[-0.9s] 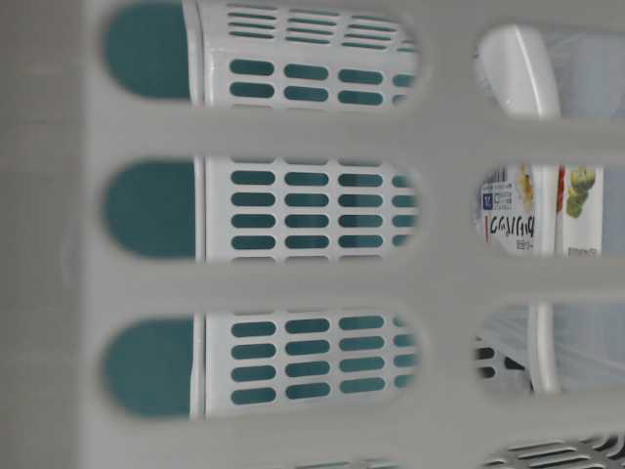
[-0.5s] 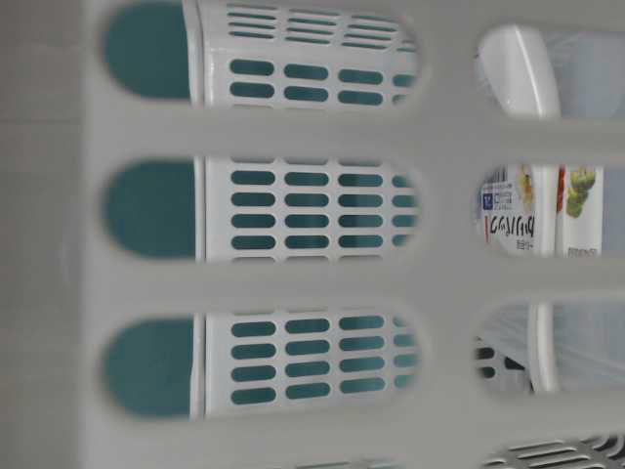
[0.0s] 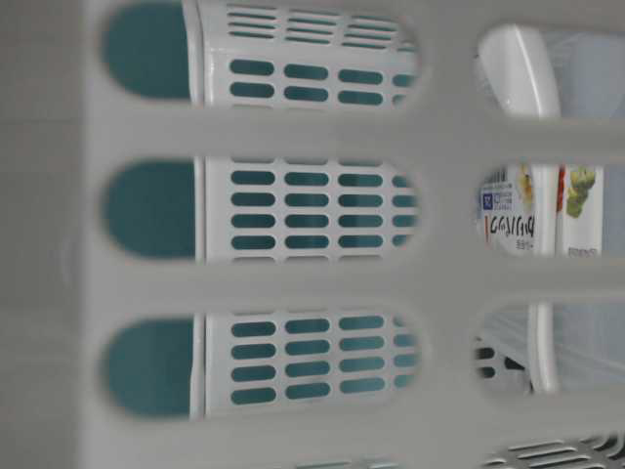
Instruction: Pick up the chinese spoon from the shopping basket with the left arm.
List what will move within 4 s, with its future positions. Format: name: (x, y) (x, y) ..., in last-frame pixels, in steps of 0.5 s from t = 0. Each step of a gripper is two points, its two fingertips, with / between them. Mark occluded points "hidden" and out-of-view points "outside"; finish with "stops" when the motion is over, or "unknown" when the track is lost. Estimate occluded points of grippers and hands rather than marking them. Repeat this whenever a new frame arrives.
white chinese spoon: (533, 186) (533, 186) (535, 186) (537, 186) (542, 186) (317, 186) hidden hidden hidden
black robot gripper: outside (246, 255)/(260, 283) (427, 244)/(414, 280) (608, 233)/(568, 277) (580, 184)/(571, 203) (337, 186)/(334, 203) outside outside outside

